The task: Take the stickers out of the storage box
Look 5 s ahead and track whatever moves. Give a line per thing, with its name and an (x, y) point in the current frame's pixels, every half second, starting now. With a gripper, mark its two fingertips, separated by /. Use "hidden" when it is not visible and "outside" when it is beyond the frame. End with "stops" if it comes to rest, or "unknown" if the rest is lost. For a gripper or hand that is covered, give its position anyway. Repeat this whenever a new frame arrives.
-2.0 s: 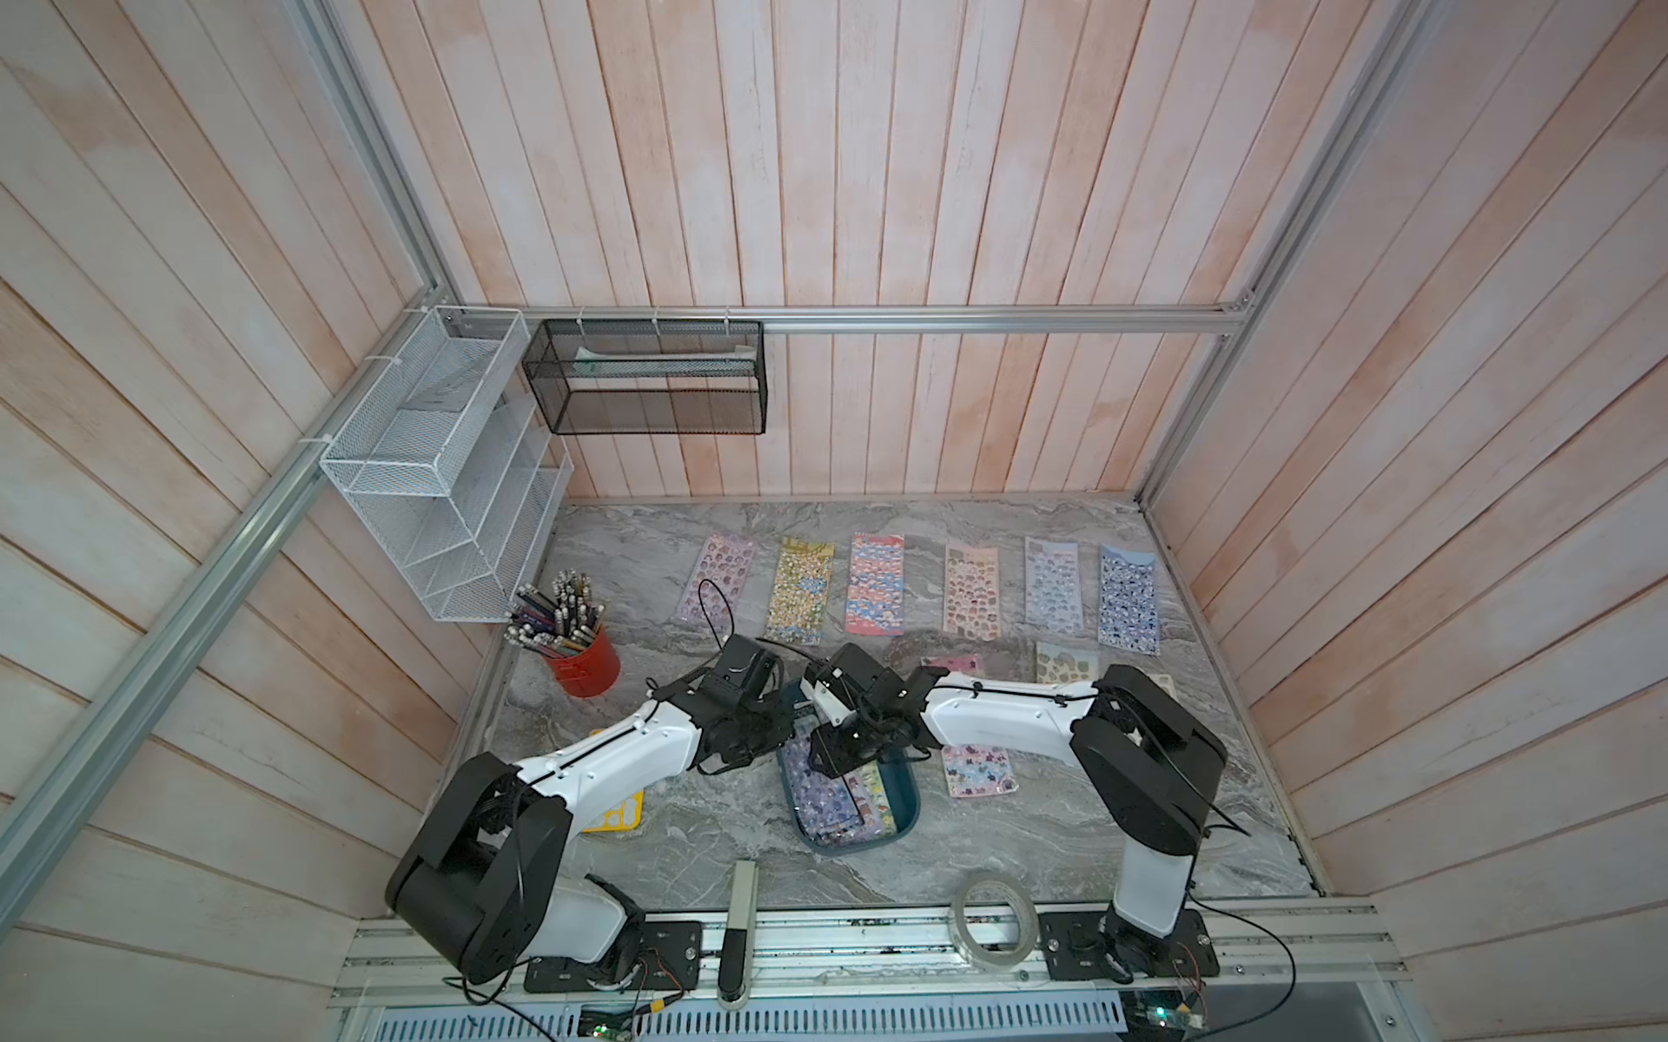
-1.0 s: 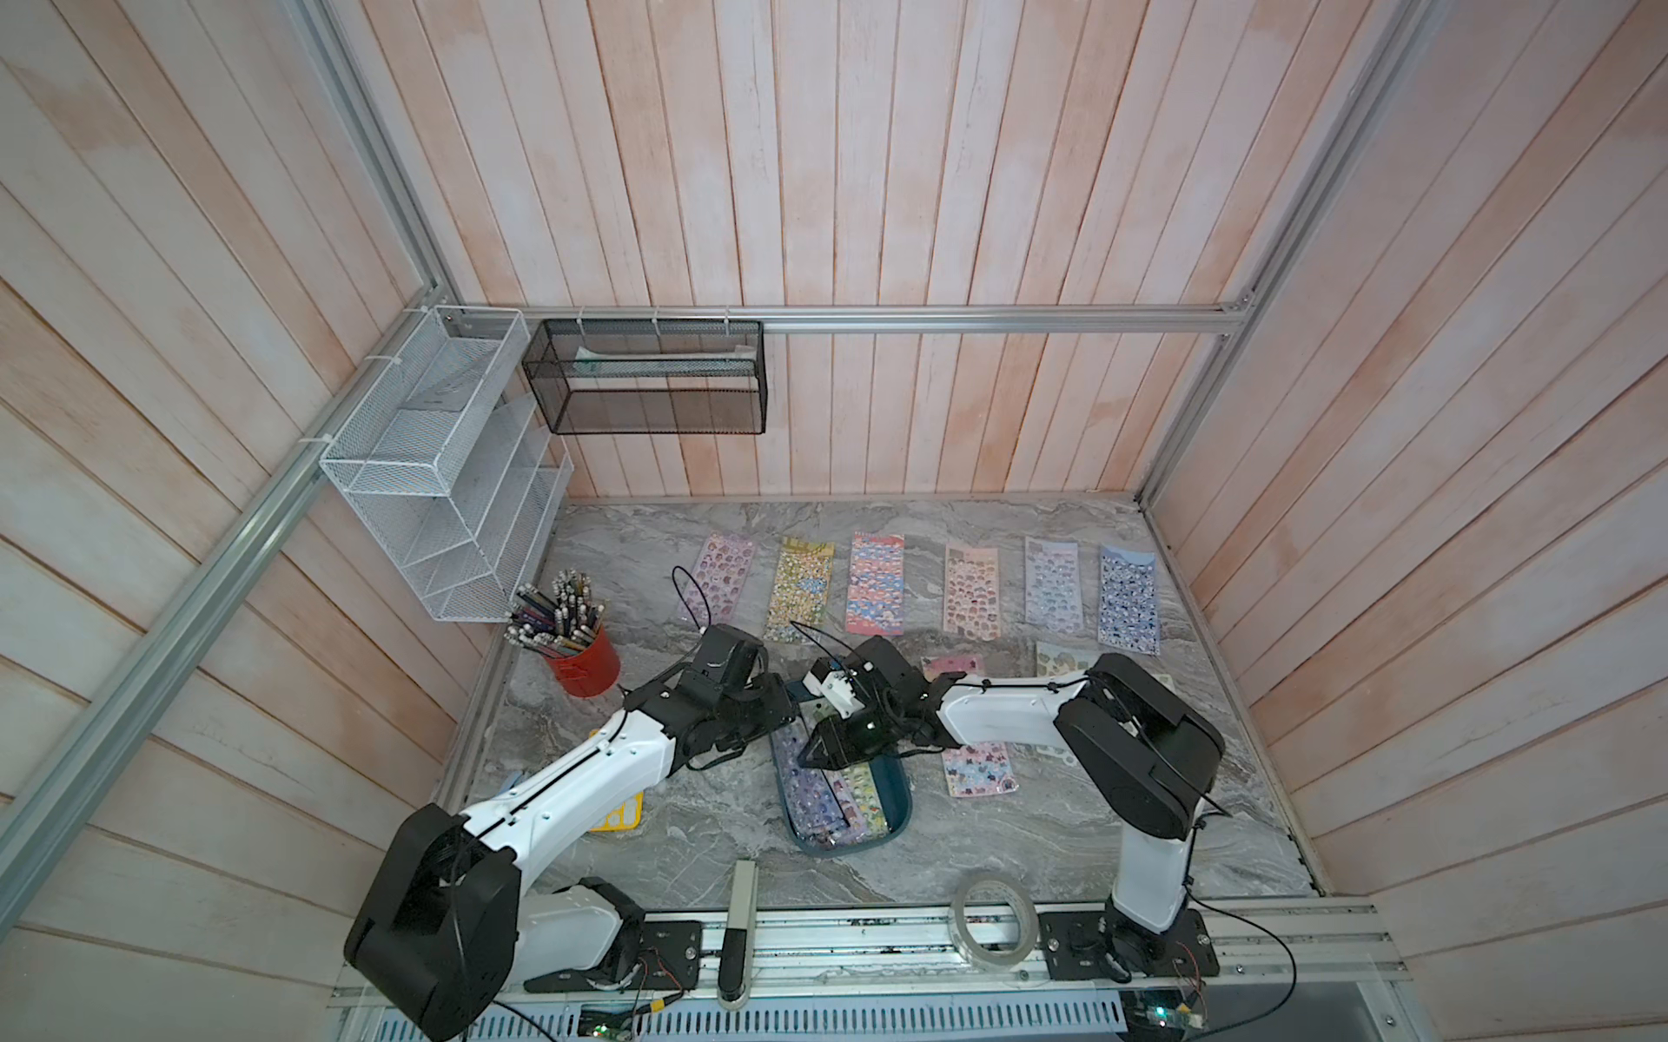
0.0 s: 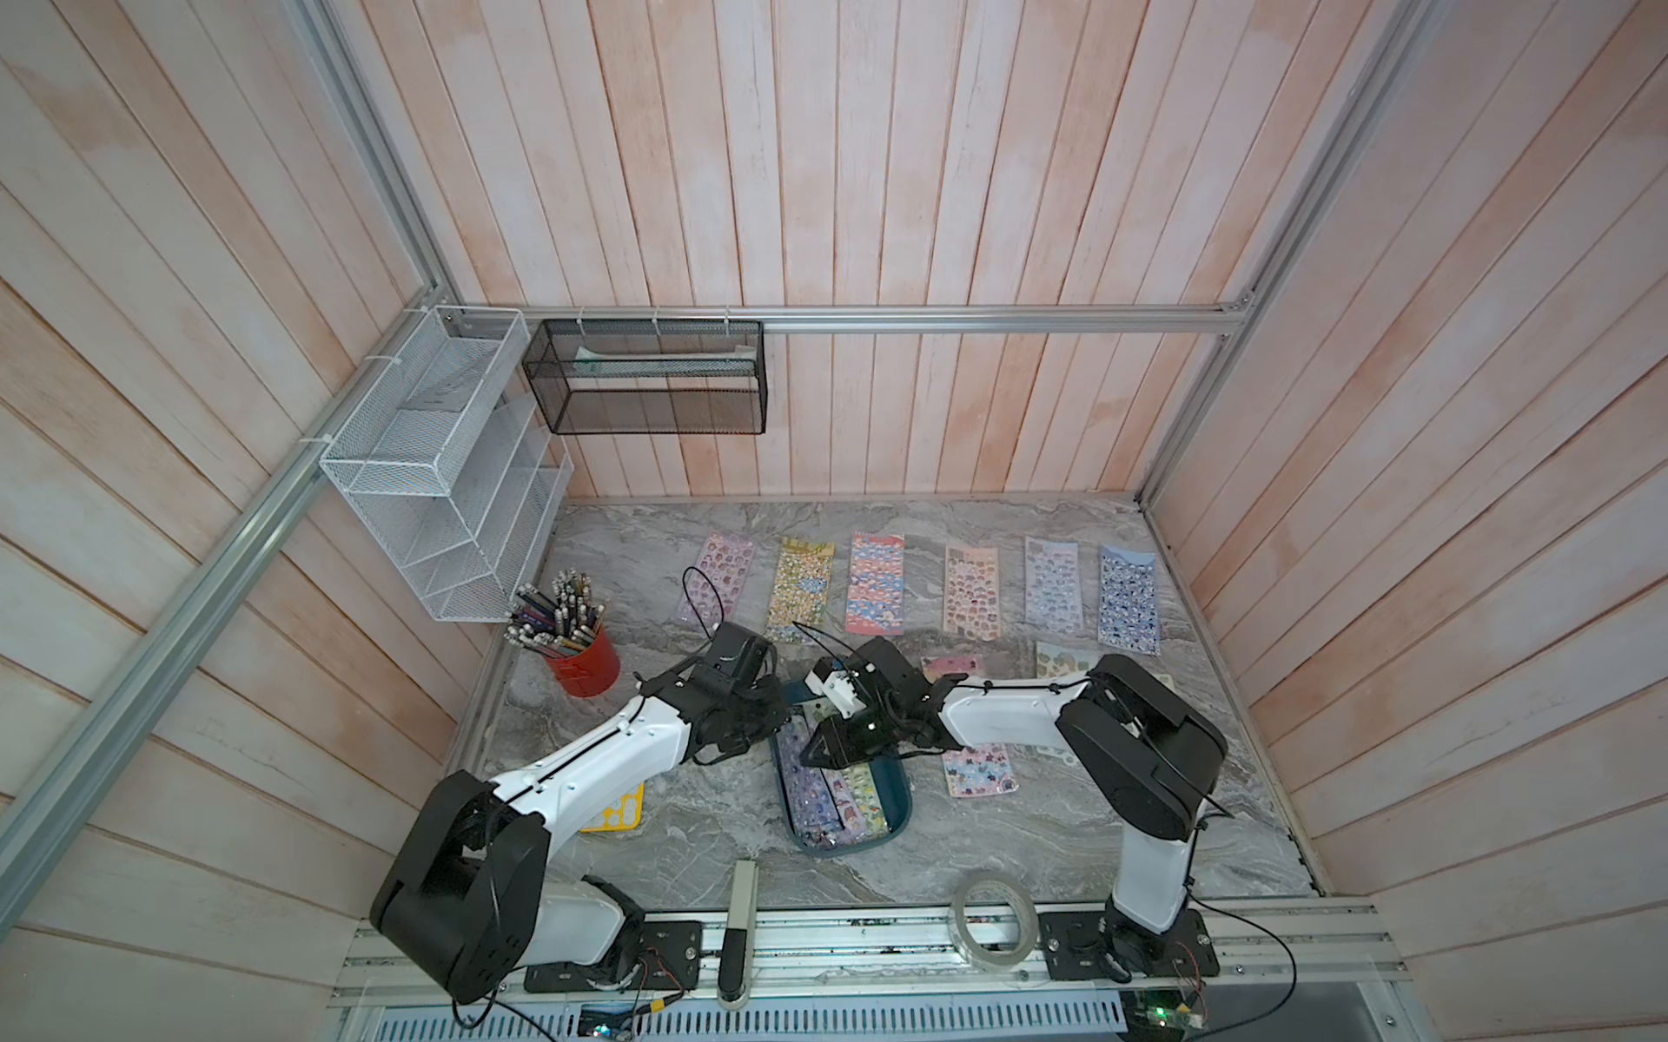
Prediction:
purple sticker sheet: (810, 768) (805, 725) (797, 687) (804, 675) (804, 664) (801, 662) (800, 662) (800, 662) (848, 647) (912, 635) (950, 633)
robot's left gripper: (779, 717)/(781, 716) (788, 648)/(789, 648) (769, 631)/(770, 630) (772, 624)/(772, 623) (780, 611)/(781, 611) (773, 608)/(776, 608) (748, 611)/(767, 603) (740, 612)/(757, 606) (716, 629)/(753, 614) (737, 720)/(776, 703) (774, 744)/(808, 735)
robot's right gripper: (803, 761)/(815, 758) (813, 704)/(827, 699) (819, 678)/(834, 671) (829, 660)/(850, 646) (813, 666)/(813, 665) (809, 662)/(810, 661) (812, 664)/(812, 664) (812, 664)/(812, 663) (832, 661)/(832, 661) (941, 635)/(941, 635) (965, 626)/(966, 625)

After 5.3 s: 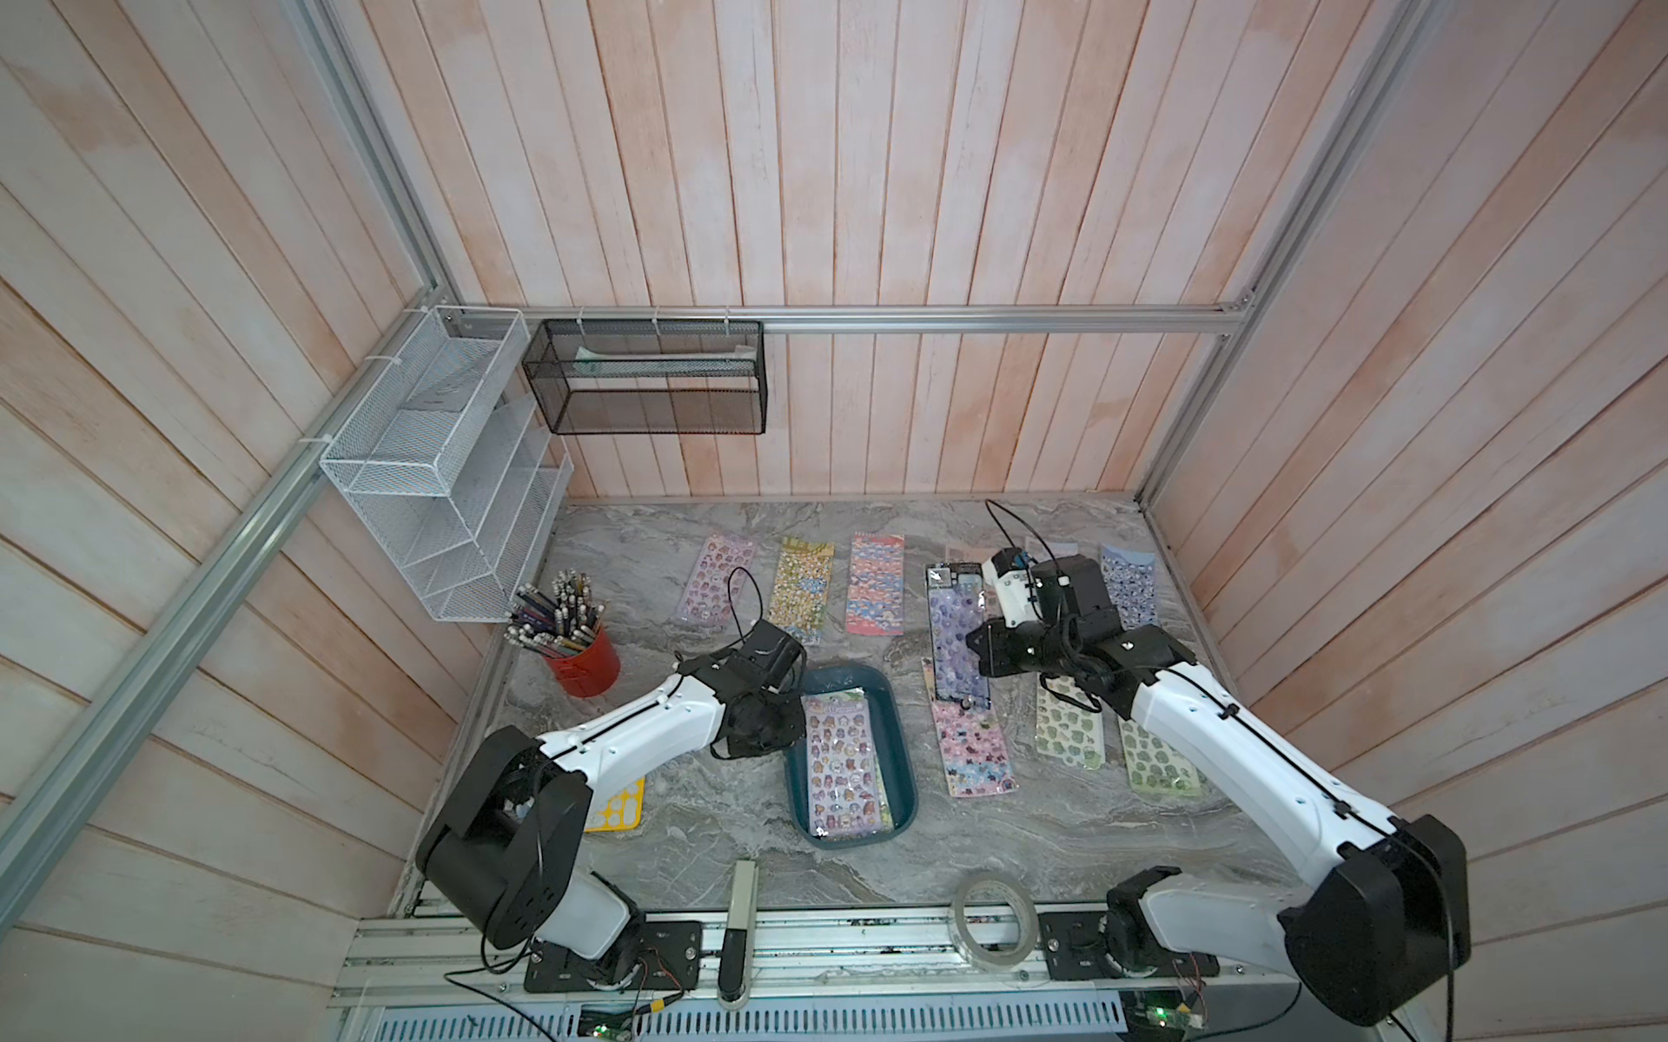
teal storage box: (847, 753) (781, 736) (751, 741) (751, 742) (751, 742) (751, 742) (758, 742) (768, 742) stops
purple sticker sheet: (959, 636) (955, 638) (930, 668) (889, 736) stops
pink sticker sheet: (844, 763) (779, 744) (751, 749) (753, 753) (753, 753) (753, 753) (758, 752) (766, 750) stops
robot's left gripper: (783, 739)/(793, 736) (704, 727)/(707, 725) (685, 740)/(700, 731) (667, 715)/(702, 694) (666, 717)/(703, 696) (667, 715)/(705, 693) (674, 744)/(708, 724) (709, 741)/(731, 731) stops
robot's right gripper: (969, 639)/(970, 639) (965, 638)/(966, 638) (945, 672)/(946, 672) (901, 731)/(902, 731) (885, 743)/(892, 742) (893, 721)/(915, 718) (875, 675)/(899, 666) (805, 703)/(826, 687) (781, 714)/(807, 698) (770, 737)/(792, 726) (752, 731)/(770, 722)

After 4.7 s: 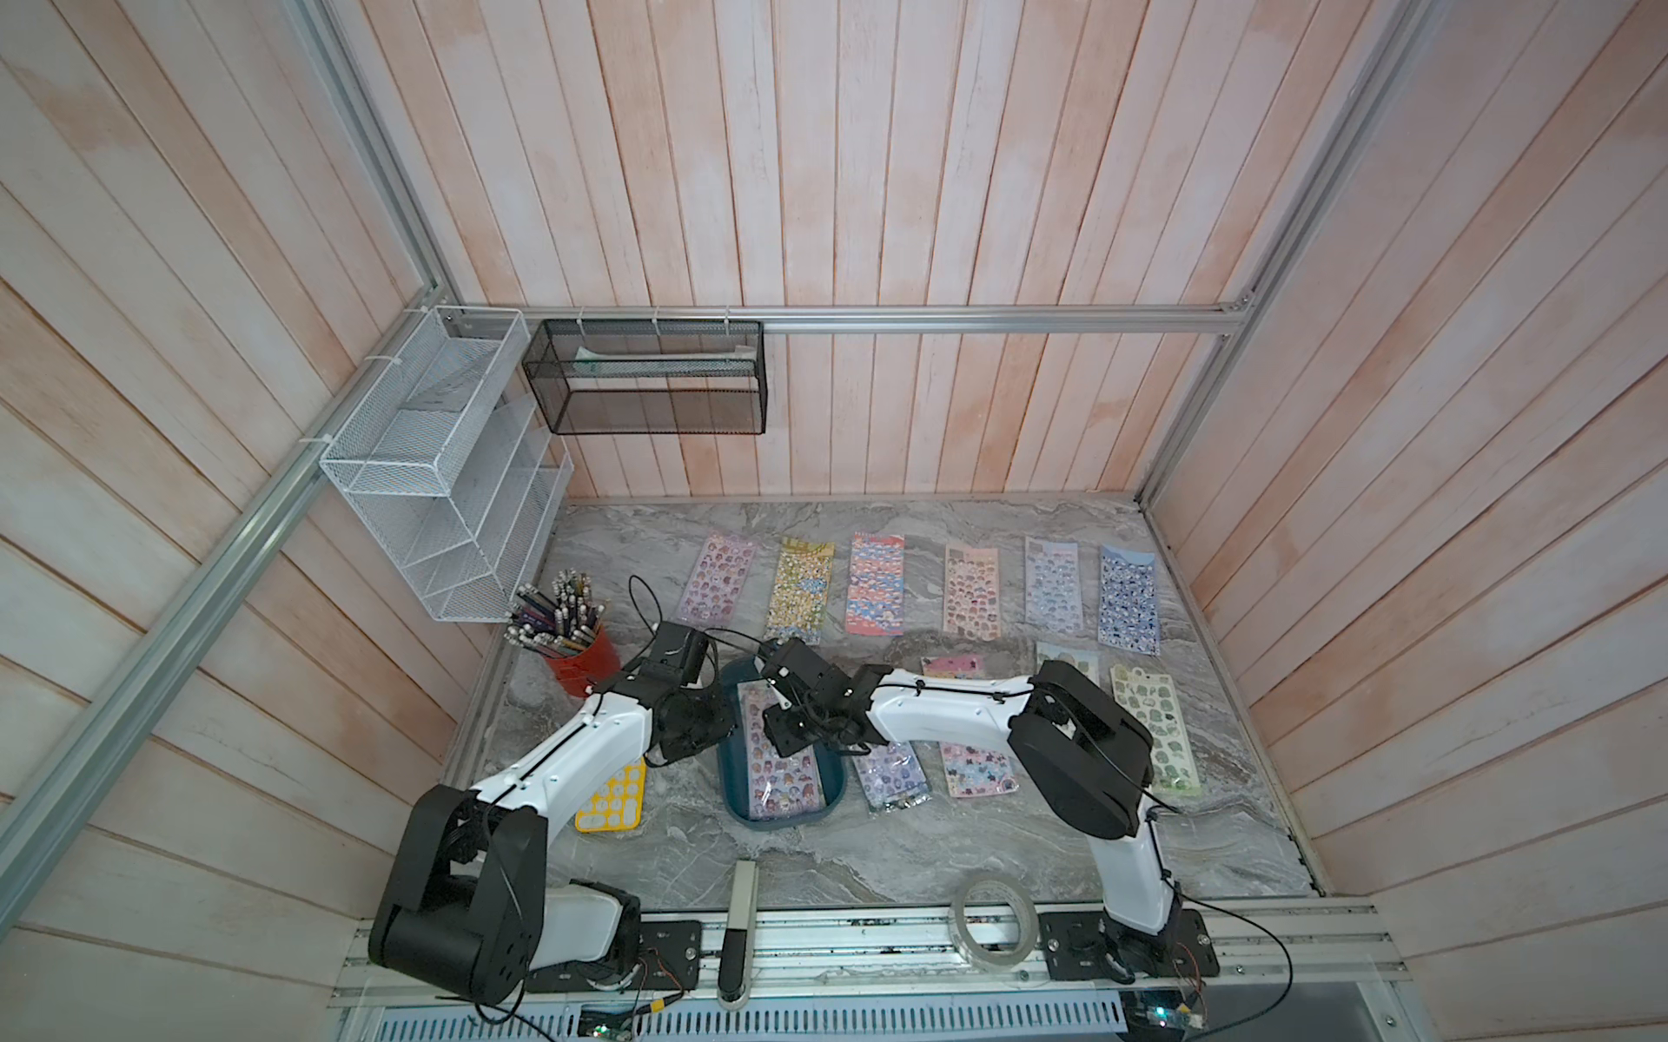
pink sticker sheet: (779, 748) (771, 748) (778, 737) (773, 739) (761, 744) (757, 752) (766, 745) (766, 745) (764, 745) (754, 746) (745, 748)
robot's left gripper: (716, 734)/(732, 726) (718, 733)/(723, 730) (722, 731)/(724, 730) (721, 730)/(724, 729) (718, 732)/(726, 729) (715, 725)/(743, 710) (726, 722)/(729, 720) (723, 720)/(726, 718) (721, 722)/(725, 719) (713, 726)/(742, 710) (684, 676)/(721, 656)
robot's right gripper: (765, 733)/(785, 723) (752, 729)/(767, 721) (774, 710)/(791, 701) (759, 725)/(783, 713) (726, 740)/(738, 734) (724, 753)/(731, 750) (738, 734)/(747, 730) (774, 713)/(796, 704) (750, 736)/(769, 727) (748, 737)/(749, 737) (748, 737)/(749, 737)

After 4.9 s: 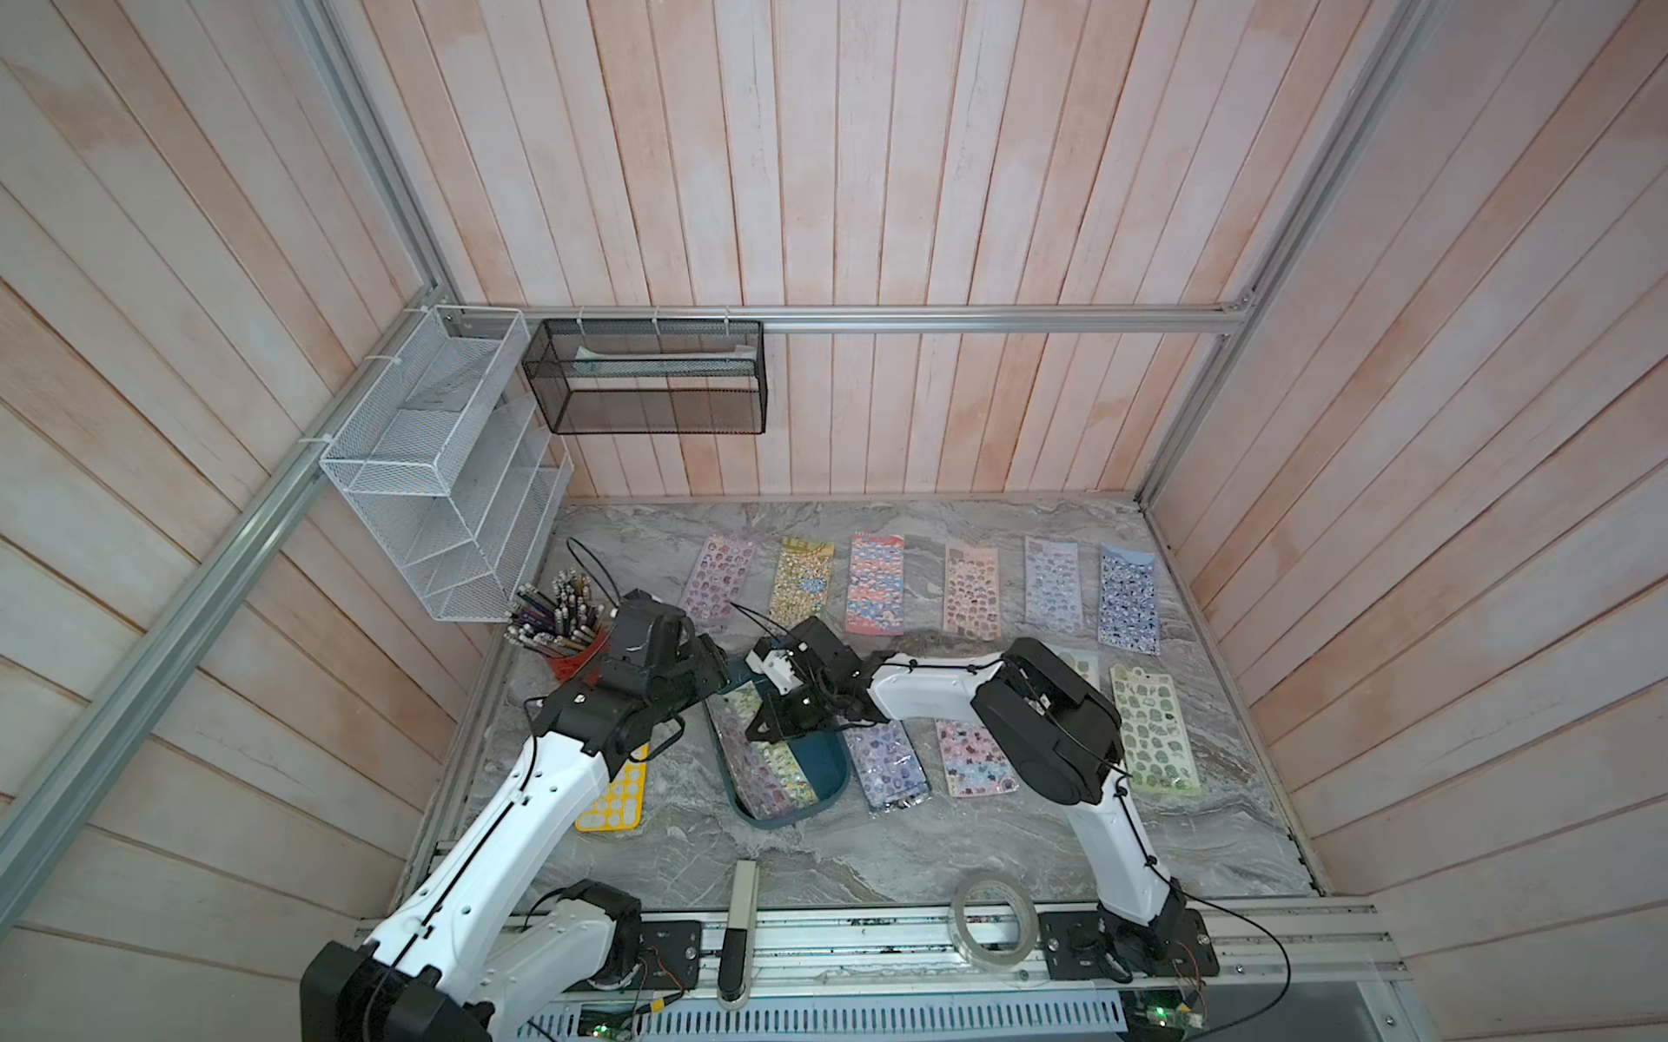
pink sticker sheet: (745, 748) (745, 748) (745, 748) (745, 748) (745, 748) (747, 747) (750, 721) (756, 667) (772, 636) (781, 625) (790, 614)
yellow-green sticker sheet: (766, 745) (766, 745) (766, 745) (766, 745) (766, 745) (769, 745) (786, 743) stops
robot's left gripper: (687, 679)/(724, 658) (704, 704)/(721, 695) (705, 708)/(731, 696) (702, 712)/(731, 703) (683, 717)/(719, 707) (712, 708)/(713, 708) (722, 667)/(723, 667) (731, 611)/(732, 611) (760, 571)/(761, 571) (799, 570)/(800, 570) (784, 559)/(784, 559)
robot's right gripper: (748, 737)/(749, 737) (749, 737)/(749, 737) (749, 737)/(749, 737) (749, 737)/(749, 737) (749, 737)/(749, 737) (749, 737)/(749, 737) (769, 716)/(769, 716) (799, 617)/(800, 617) (831, 602)/(853, 589) (800, 637)/(812, 623) (807, 632)/(807, 632)

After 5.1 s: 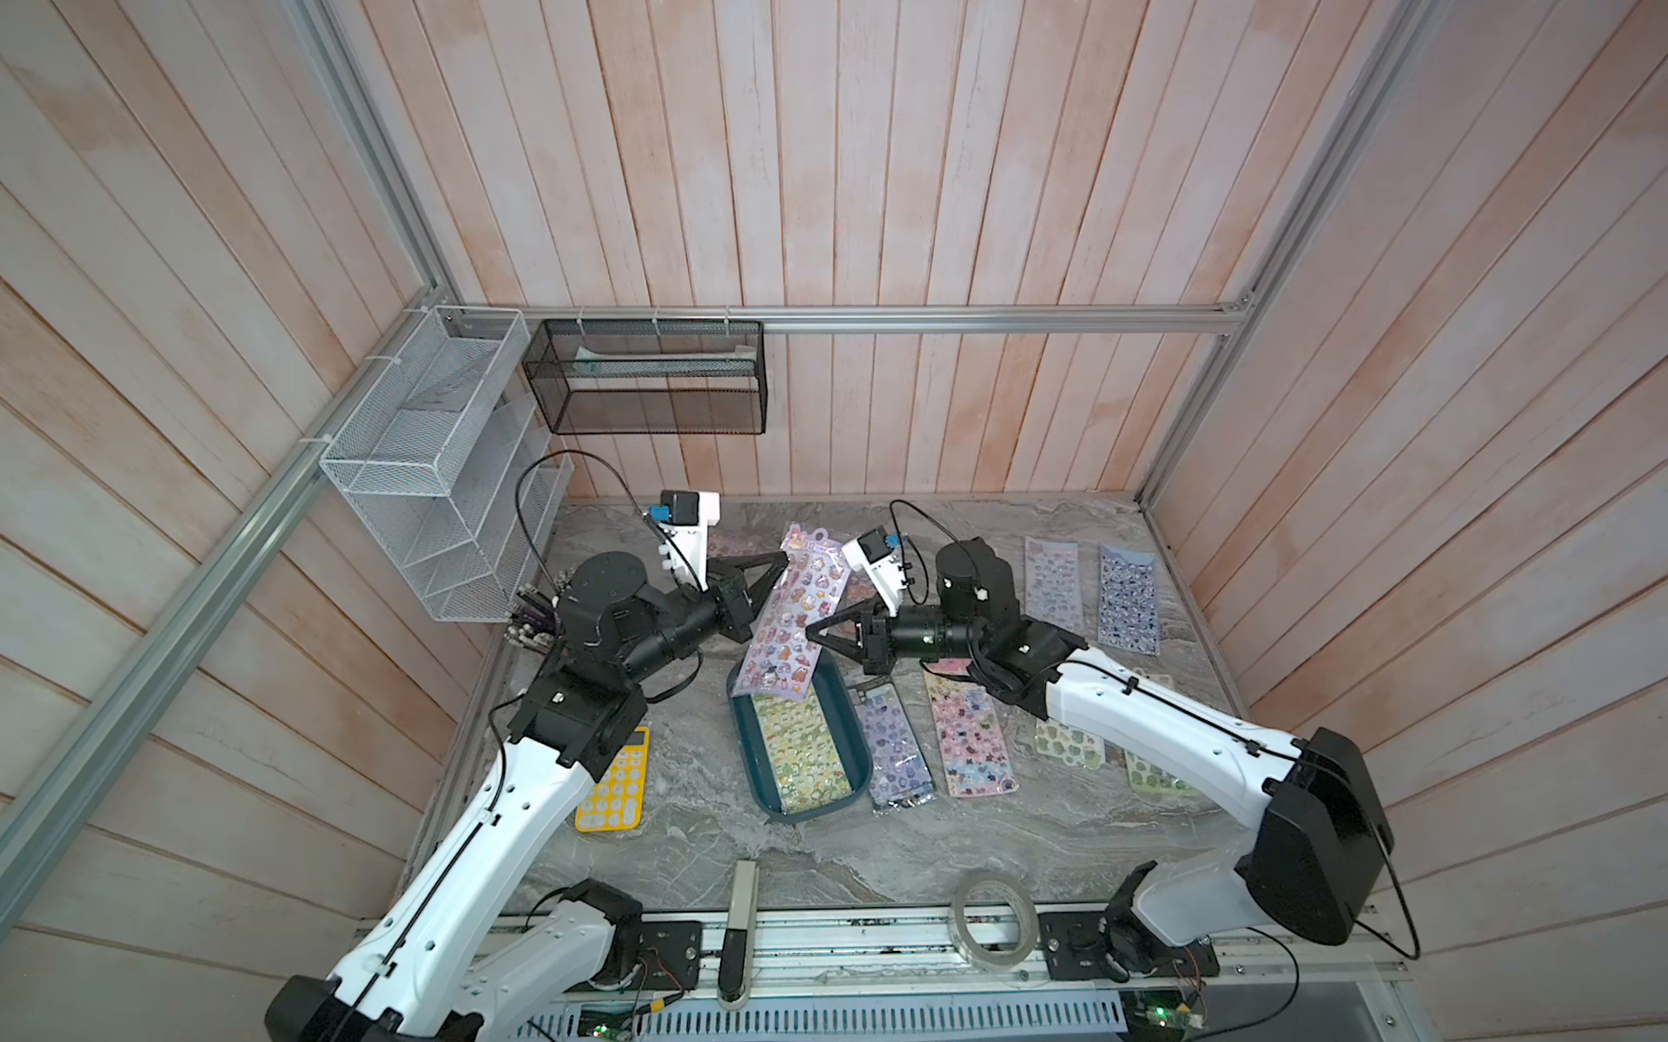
pink sticker sheet: (792, 612) (803, 611) (819, 603) (820, 609) (763, 632) (705, 689) (699, 724) stops
robot's left gripper: (786, 558)/(786, 558) (784, 558)/(785, 558) (756, 568)/(791, 570) (790, 609)/(814, 609) (765, 610)/(766, 610) (678, 683)/(679, 683) (686, 713)/(687, 713) (692, 715)/(700, 711) (664, 715)/(691, 703) (704, 713)/(705, 712) (703, 720)/(703, 719)
robot's right gripper: (807, 632)/(808, 632) (823, 622)/(823, 622) (840, 612)/(840, 612) (836, 630)/(837, 630) (832, 629)/(847, 619) (855, 607)/(895, 584) (859, 609)/(901, 588) (864, 618)/(907, 597) (870, 614)/(915, 595) stops

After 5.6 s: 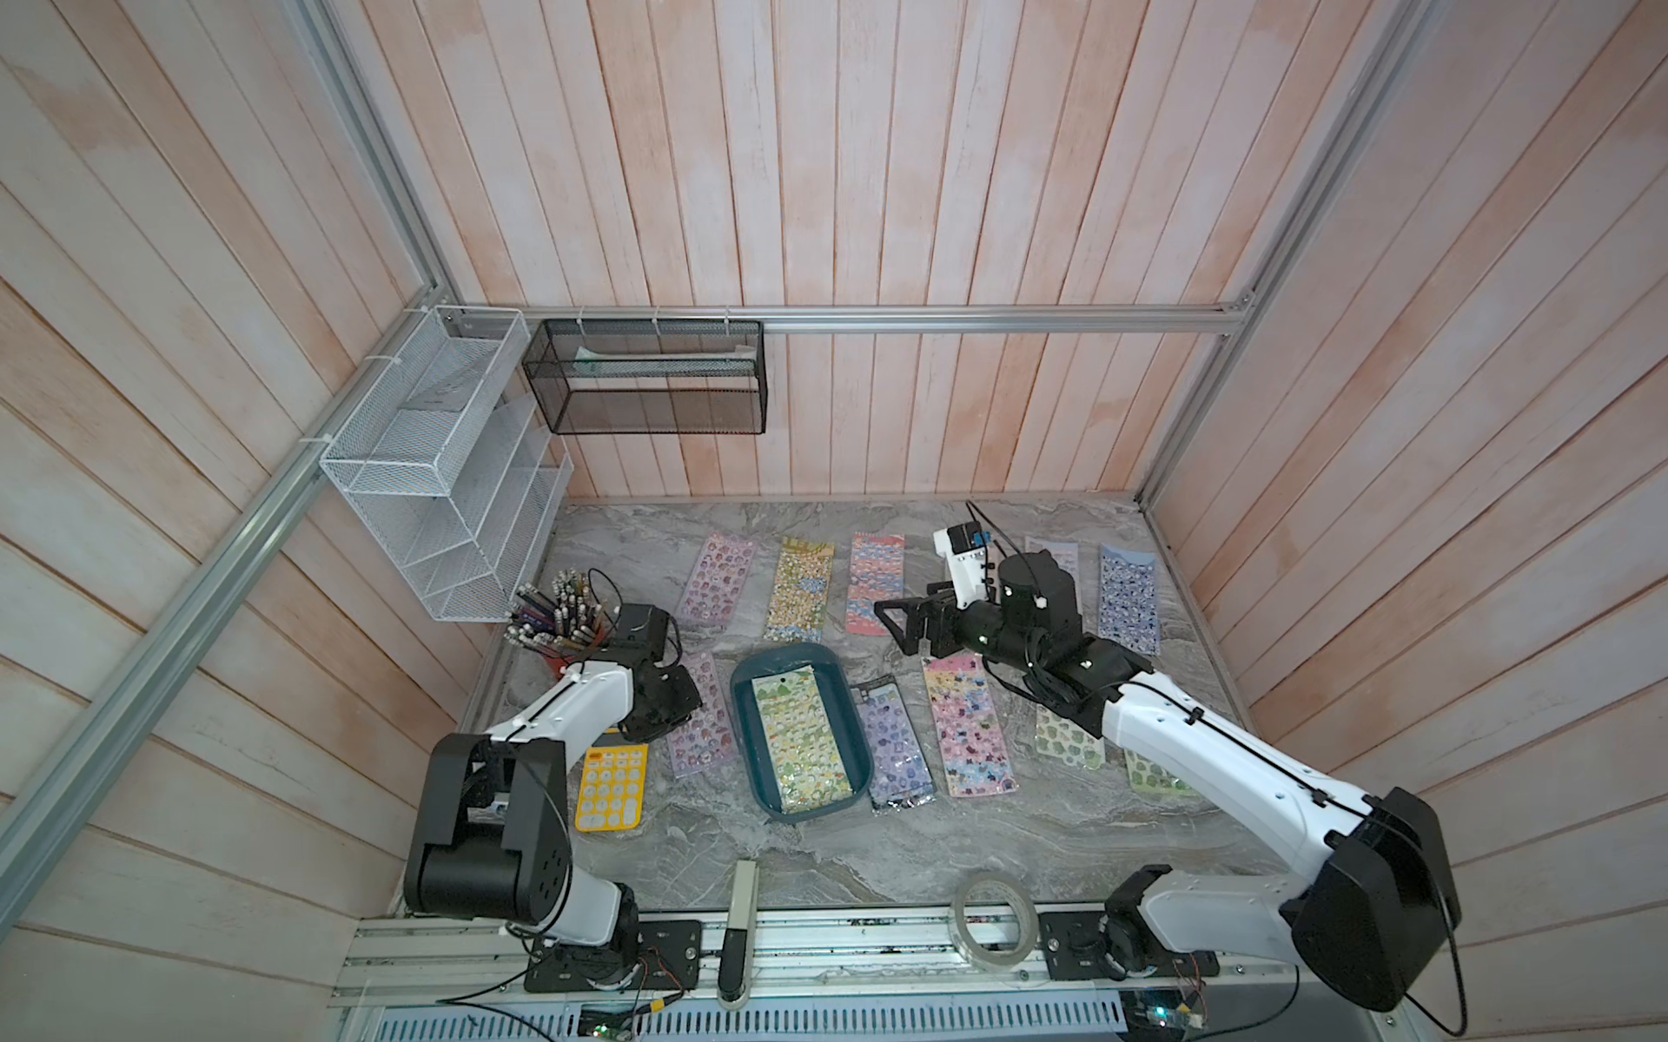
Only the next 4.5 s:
robot's left gripper: (682, 718)/(686, 715) (704, 692)/(731, 680) (737, 723)/(772, 710) (749, 732)/(767, 725) (759, 730)/(764, 728) stops
robot's right gripper: (877, 606)/(926, 590) (870, 609)/(905, 595) (809, 707)/(847, 683) (808, 732)/(844, 708) (793, 725)/(839, 704) (772, 726)/(814, 711) (758, 728)/(788, 718) (763, 736)/(771, 733) (782, 706)/(782, 706) (784, 717)/(811, 704)

